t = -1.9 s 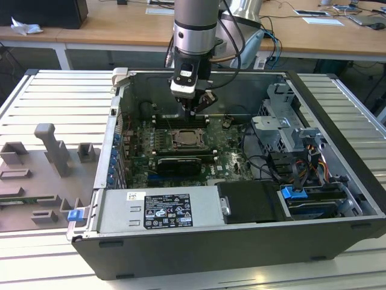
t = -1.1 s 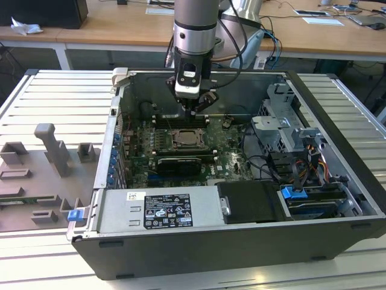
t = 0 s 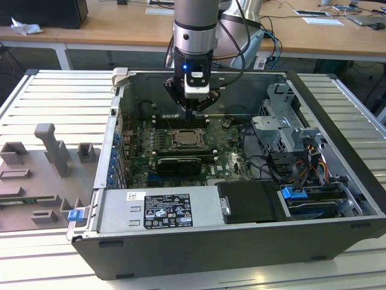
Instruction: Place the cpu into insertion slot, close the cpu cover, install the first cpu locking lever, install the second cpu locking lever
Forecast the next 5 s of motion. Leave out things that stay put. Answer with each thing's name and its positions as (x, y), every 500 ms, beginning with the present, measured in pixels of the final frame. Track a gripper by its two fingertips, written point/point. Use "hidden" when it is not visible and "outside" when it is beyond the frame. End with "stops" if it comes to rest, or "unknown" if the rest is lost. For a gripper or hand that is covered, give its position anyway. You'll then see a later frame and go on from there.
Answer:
gripper: (190, 122)/(190, 122) (190, 122)/(190, 122) (190, 122)/(190, 121) (190, 121)/(190, 121) (190, 121)/(190, 121) (190, 121)/(190, 121) (190, 121)/(189, 121) (185, 120)/(185, 120) (176, 120)/(176, 120) (167, 120)/(167, 120) (162, 120)/(162, 120)

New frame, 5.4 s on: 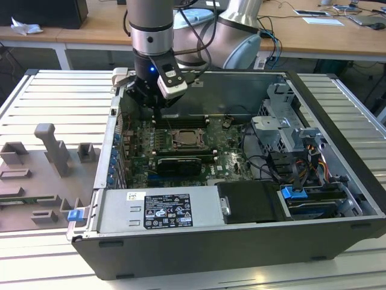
thin metal CPU locking lever: (169, 124) (169, 124) (170, 124) (171, 123) (177, 123) (182, 123) stops
gripper: (158, 121)/(158, 121) (158, 119)/(157, 119) (159, 117)/(158, 117) (165, 116)/(165, 116) (176, 116)/(176, 116) (184, 117)/(184, 117) (184, 118)/(184, 118) (184, 118)/(183, 118) (184, 118)/(184, 118) (185, 119)/(185, 119) (187, 120)/(187, 120)

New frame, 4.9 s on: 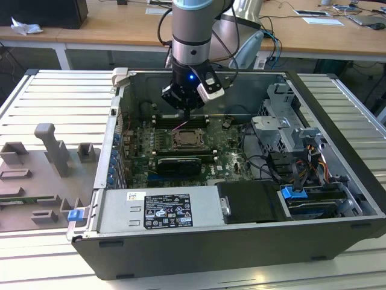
gripper: (186, 120)/(186, 120) (189, 121)/(188, 121) (190, 122)/(190, 122) (192, 123)/(191, 123) (193, 125)/(192, 125) stops

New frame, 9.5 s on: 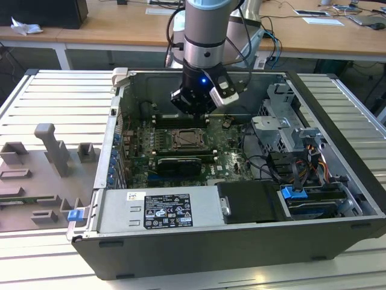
gripper: (196, 124)/(196, 124) (196, 129)/(196, 129) (197, 133)/(196, 133) (197, 137)/(197, 137) (196, 141)/(196, 141) (187, 142)/(187, 142) (182, 145)/(182, 145) (180, 147)/(180, 147) (176, 148)/(176, 148) stops

